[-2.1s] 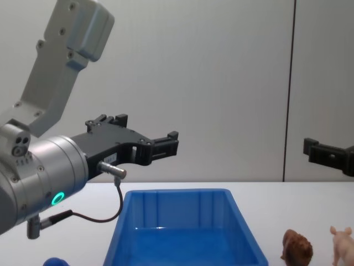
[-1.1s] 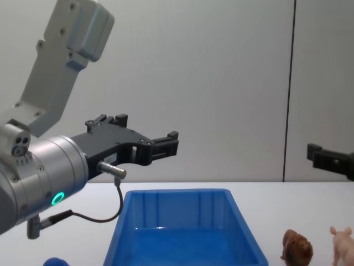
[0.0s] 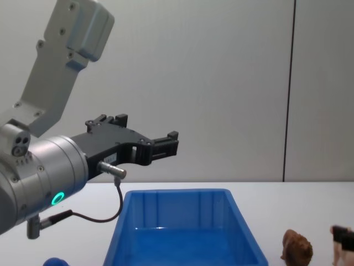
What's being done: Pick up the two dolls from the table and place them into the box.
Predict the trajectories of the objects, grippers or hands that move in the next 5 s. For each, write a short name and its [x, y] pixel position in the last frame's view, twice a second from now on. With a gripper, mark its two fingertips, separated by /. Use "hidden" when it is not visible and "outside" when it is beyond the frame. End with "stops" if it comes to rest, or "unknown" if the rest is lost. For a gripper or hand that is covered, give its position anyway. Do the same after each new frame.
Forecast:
pink pig figurine: [345, 248] [345, 248] [345, 248] [338, 243] [327, 202] [287, 216] [245, 233] [208, 248] [207, 249] stops
right gripper: [337, 233]/[353, 218] [335, 253]/[353, 237] [333, 265]/[353, 249] [338, 252]/[353, 244] [323, 207]/[345, 200] [277, 193]/[302, 184] [228, 182]/[257, 170] [190, 173]/[223, 160] [224, 183]/[261, 169] [253, 202]/[294, 187] [273, 240]/[315, 223]

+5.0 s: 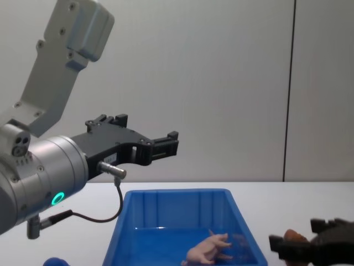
pink pig figurine: [207, 250] [207, 250] [207, 250] [207, 250] [206, 250] [202, 250] [199, 249] stops
brown lion figurine: [297, 249] [297, 240] [297, 230] [274, 198] [234, 184] [193, 222] [151, 260] stops
left gripper: [123, 119]/[174, 137] [123, 119]/[174, 137] [123, 119]/[174, 137] [123, 119]/[174, 137] [123, 119]/[174, 137] [123, 119]/[174, 137] [123, 119]/[174, 137] [114, 125]/[165, 143] [82, 156]/[134, 175] [44, 200]/[99, 219] [35, 236]/[88, 254]
right gripper: [274, 243]/[316, 226] [281, 238]/[316, 224] [287, 233]/[315, 223] [267, 204]/[292, 195] [241, 178]/[268, 167] [232, 182]/[265, 168] [223, 186]/[261, 168] [254, 191]/[291, 173] [265, 192]/[303, 174] [270, 193]/[307, 175] [271, 194]/[308, 175]

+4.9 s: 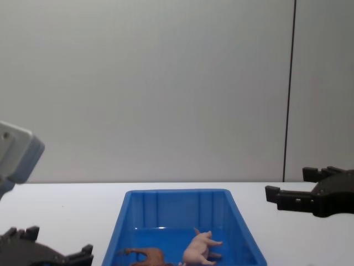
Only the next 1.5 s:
small blue toy: hidden [56, 265] [59, 257] [83, 212]
left gripper: [34, 231]/[88, 250] [38, 256]/[90, 265] [51, 246]/[84, 255] [79, 202]/[101, 210]

